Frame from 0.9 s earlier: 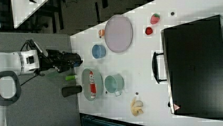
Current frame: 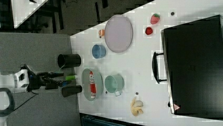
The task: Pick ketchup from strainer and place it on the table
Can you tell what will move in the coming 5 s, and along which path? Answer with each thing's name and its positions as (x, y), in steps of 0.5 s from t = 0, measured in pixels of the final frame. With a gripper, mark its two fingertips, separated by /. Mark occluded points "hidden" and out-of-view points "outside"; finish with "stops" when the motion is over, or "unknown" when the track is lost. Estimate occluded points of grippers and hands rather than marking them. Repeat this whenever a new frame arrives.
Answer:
red ketchup bottle: (92, 84) (92, 84) (92, 84) (92, 84) (92, 84) (91, 83) (88, 83) (95, 78) (106, 71) (116, 65) (128, 69)
black robot gripper: (72, 82)/(64, 74) (74, 84)/(67, 82) (80, 86)/(74, 86) (89, 86)/(84, 86) (95, 85)/(91, 85) (94, 83)/(89, 83) (91, 84)/(86, 84) (97, 80)/(93, 80) (107, 75)/(103, 73) (117, 69)/(113, 67) (129, 74)/(125, 71)

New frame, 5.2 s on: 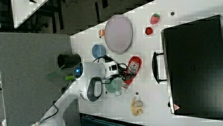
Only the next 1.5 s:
black robot gripper: (134, 76)/(130, 74) (116, 74)/(109, 68) (98, 72)/(88, 62) (83, 70)/(69, 57)

